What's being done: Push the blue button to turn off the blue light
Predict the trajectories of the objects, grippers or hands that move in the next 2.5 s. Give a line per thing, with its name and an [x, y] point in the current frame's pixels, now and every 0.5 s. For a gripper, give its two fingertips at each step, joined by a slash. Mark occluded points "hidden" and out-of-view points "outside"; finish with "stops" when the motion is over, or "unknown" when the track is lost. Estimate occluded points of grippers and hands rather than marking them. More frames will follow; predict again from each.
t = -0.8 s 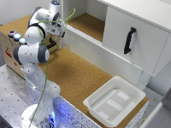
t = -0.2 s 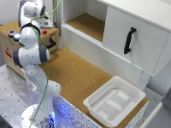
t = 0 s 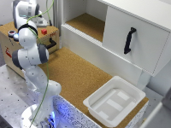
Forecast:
gripper: [34, 28]/[24, 29] [25, 27]/[15, 28] [21, 27]/[12, 28] [18, 27]/[14, 28] [18, 29]/[18, 29] [18, 28]/[18, 28]

